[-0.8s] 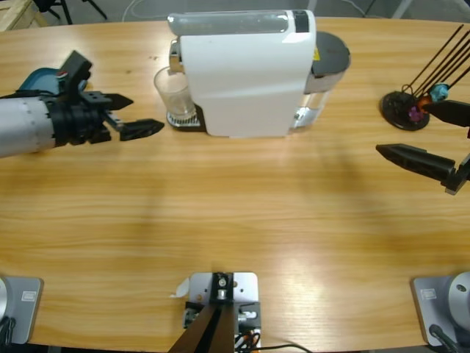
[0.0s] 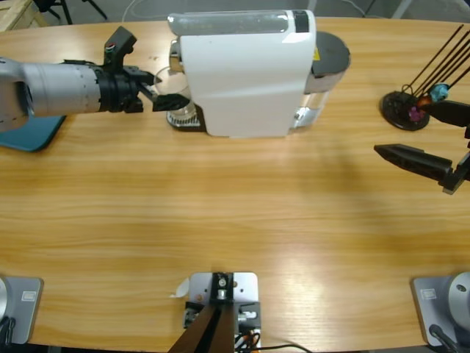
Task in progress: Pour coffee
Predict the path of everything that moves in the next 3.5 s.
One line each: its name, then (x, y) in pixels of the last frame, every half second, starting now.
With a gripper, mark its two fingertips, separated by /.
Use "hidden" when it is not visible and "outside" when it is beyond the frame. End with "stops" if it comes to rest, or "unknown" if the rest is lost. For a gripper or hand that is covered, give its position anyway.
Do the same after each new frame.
clear glass cup: (175, 93) (175, 93) (175, 93) (148, 94) (16, 85) (13, 110) (20, 102) (26, 100)
robot's left gripper: (151, 78)/(178, 99) (158, 79)/(181, 99) (168, 84)/(178, 93) (139, 87)/(150, 96) outside/(14, 81) outside/(12, 104) outside/(36, 103) outside
robot's right gripper: (364, 102)/(402, 65) (358, 106)/(395, 70) (358, 107)/(394, 70) (358, 107)/(394, 70) (357, 107)/(394, 71) (354, 110)/(390, 74) stops

